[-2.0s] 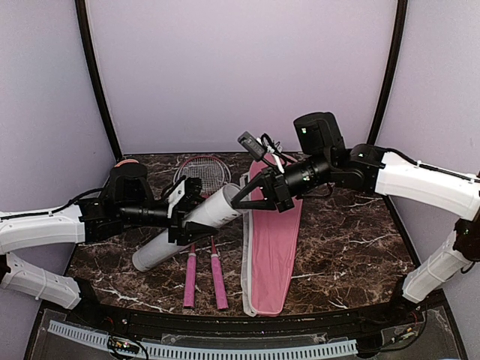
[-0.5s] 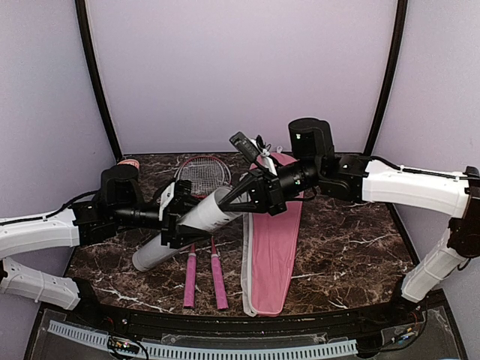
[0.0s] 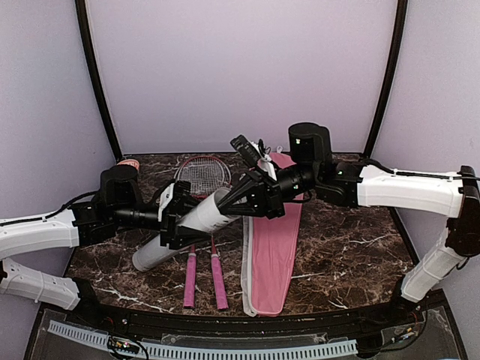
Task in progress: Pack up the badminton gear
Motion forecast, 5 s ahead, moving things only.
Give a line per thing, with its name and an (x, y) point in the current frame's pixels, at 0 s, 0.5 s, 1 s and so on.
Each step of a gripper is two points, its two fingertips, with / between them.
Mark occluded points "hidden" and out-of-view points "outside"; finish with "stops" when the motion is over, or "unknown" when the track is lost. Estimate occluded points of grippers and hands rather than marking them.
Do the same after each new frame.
white shuttlecock tube: (185, 229) (185, 229) (185, 229) (187, 229) (190, 229) (195, 229) (197, 229) (198, 229) (199, 229) (198, 230) (196, 233)
left gripper: (211, 236)/(200, 202) (211, 236)/(200, 203) (210, 238)/(200, 204) (211, 238)/(201, 205) (214, 238)/(203, 204) (217, 238)/(206, 203) (219, 239)/(207, 204) (219, 239)/(208, 204) (220, 239)/(209, 203) (219, 240)/(209, 205) (217, 245)/(208, 210)
right gripper: (215, 208)/(216, 212) (212, 209)/(213, 213) (211, 207)/(212, 211) (215, 206)/(217, 211) (227, 199)/(228, 204) (237, 188)/(239, 192) (238, 189)/(241, 195) (242, 191)/(247, 202) (241, 192)/(243, 197) (227, 205)/(229, 209) (224, 211)/(227, 216)

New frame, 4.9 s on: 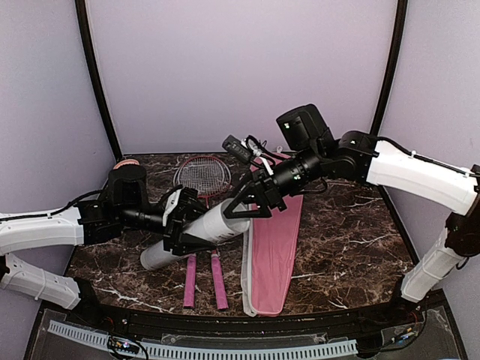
white shuttlecock tube: (196, 234) (197, 231) (197, 230) (198, 230) (198, 230) (196, 229) (184, 224) (152, 210) (141, 207) stops
left gripper: (217, 246)/(208, 211) (218, 242)/(209, 207) (219, 240)/(209, 205) (219, 239)/(210, 205) (219, 239)/(210, 205) (220, 237)/(210, 203) (214, 222)/(205, 190) (184, 188)/(177, 167) (166, 178)/(157, 170) (164, 166)/(159, 155) (162, 154)/(162, 141)
right gripper: (223, 212)/(226, 217) (230, 206)/(233, 211) (241, 201)/(244, 205) (241, 189)/(243, 194) (239, 191)/(241, 195) (243, 186)/(245, 191) (256, 173)/(258, 177) (270, 165)/(272, 169) (272, 177)/(273, 180) (274, 175)/(275, 178) (276, 173)/(277, 177)

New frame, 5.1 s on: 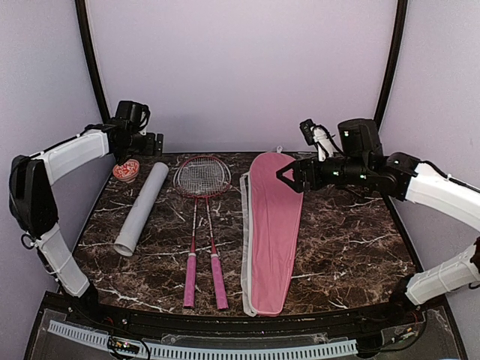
left gripper: (162, 152)/(163, 138) (169, 178)/(169, 165) (171, 191)/(171, 177) (172, 197)/(172, 181) (179, 210)/(179, 194) (201, 224)/(199, 209) (212, 222)/(207, 210) (213, 219)/(205, 216) (212, 222)/(205, 221) (208, 217)/(202, 217) (209, 235)/(203, 233)
right gripper: (276, 173)/(277, 176) (256, 193)/(259, 199) (245, 210)/(249, 218) (250, 217)/(254, 223) (261, 216)/(264, 219) (266, 213)/(269, 217) (267, 208)/(270, 212) (265, 203)/(269, 207) stops

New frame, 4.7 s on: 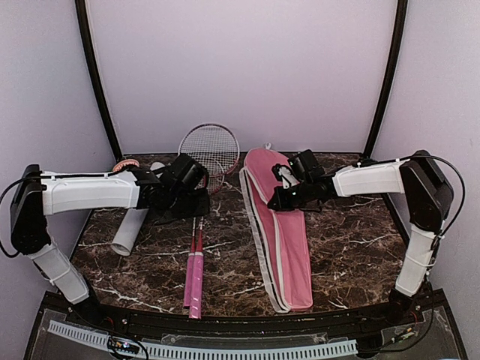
pink-handled badminton racket: (204, 207) (211, 250) (226, 252) (238, 251) (244, 228) (245, 223) stops
pink racket bag: (279, 227) (277, 225) (272, 226) (268, 229) (269, 222) stops
left gripper: (205, 212)/(199, 211) (212, 257)/(206, 255) (229, 258)/(223, 257) (243, 253)/(237, 252) (247, 232)/(243, 229) (247, 226)/(243, 223) (242, 225)/(238, 214) (240, 247)/(236, 236) (238, 271)/(235, 261) (238, 278)/(234, 268) (238, 280)/(233, 270)
right gripper: (267, 204)/(270, 208) (266, 202)/(269, 206) (262, 200)/(264, 203) (256, 202)/(258, 205) (254, 208)/(257, 210) (254, 206)/(257, 209) (262, 202)/(265, 206) (266, 237)/(270, 241) (272, 267)/(276, 272) (272, 273)/(277, 277) (267, 270)/(273, 275)

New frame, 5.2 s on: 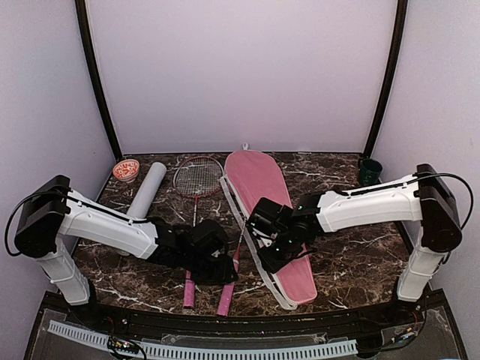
pink-handled badminton racket: (245, 223) (244, 223) (247, 223) (255, 222) (263, 222) (266, 218) (261, 212) (261, 216) stops
left gripper: (238, 280)/(233, 270) (236, 279)/(232, 270) (239, 279)/(235, 270) (246, 278)/(242, 271) (253, 276)/(250, 270) (255, 271)/(253, 265) (252, 266)/(251, 257) (247, 276)/(246, 258) (242, 297)/(239, 260) (247, 305)/(250, 287) (255, 303)/(259, 287)
right gripper: (265, 268)/(271, 273) (266, 271)/(271, 277) (264, 269)/(269, 274) (261, 262)/(264, 266) (254, 263)/(257, 267) (256, 264)/(259, 267) (253, 247)/(256, 251) (263, 261)/(266, 265) stops

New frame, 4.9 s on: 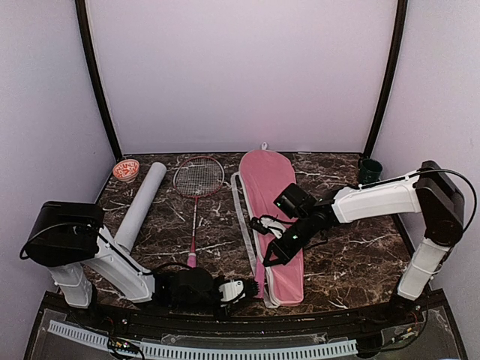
left gripper: (253, 303)/(257, 286) (262, 305)/(266, 289) (266, 302)/(271, 285) (267, 303)/(272, 286) (268, 299)/(272, 282) (269, 299)/(272, 281) (270, 300)/(273, 282) (276, 299)/(277, 282) (275, 300)/(275, 282) (275, 300)/(278, 284) (279, 296)/(283, 280)
right gripper: (263, 263)/(265, 266) (259, 262)/(262, 266) (257, 262)/(260, 265) (257, 260)/(260, 263) (258, 258)/(261, 262) (273, 262)/(275, 265) (292, 266)/(295, 270) (303, 271)/(306, 275) (300, 273)/(303, 276) (298, 274)/(301, 278) (295, 276)/(298, 280)

